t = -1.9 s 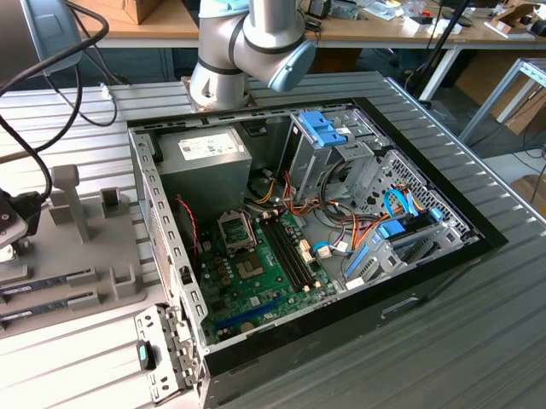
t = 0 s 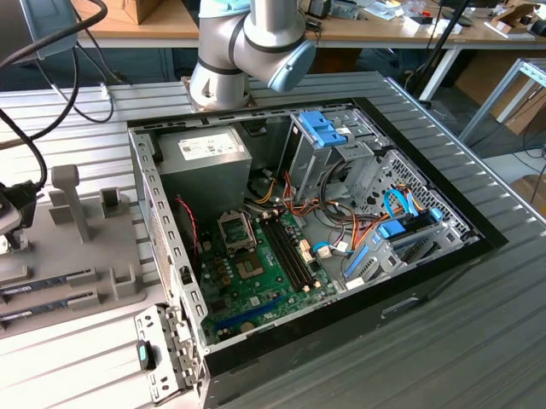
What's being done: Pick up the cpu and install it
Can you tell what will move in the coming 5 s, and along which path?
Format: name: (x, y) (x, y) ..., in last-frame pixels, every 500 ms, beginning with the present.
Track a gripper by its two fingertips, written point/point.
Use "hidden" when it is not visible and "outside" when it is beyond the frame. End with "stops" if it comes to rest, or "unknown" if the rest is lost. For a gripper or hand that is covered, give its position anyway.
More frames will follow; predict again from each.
gripper: (14, 245)/outside (12, 242)/outside (11, 240)/outside (9, 237)/outside (7, 235)/outside (6, 232)/outside (4, 229)/outside (2, 226)/outside outside outside outside

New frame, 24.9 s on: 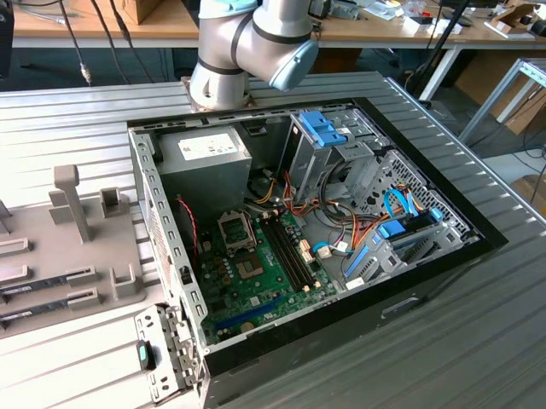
silver square CPU chip: hidden hidden hidden hidden hidden (0, 119) (2, 120) (4, 121) (6, 122) (12, 123) (17, 124)
gripper: outside outside outside (5, 120)/outside (9, 121)/outside (15, 122)/outside (21, 123)/outside (27, 124)/outside (31, 125)/outside (36, 125)/outside (41, 126)/outside

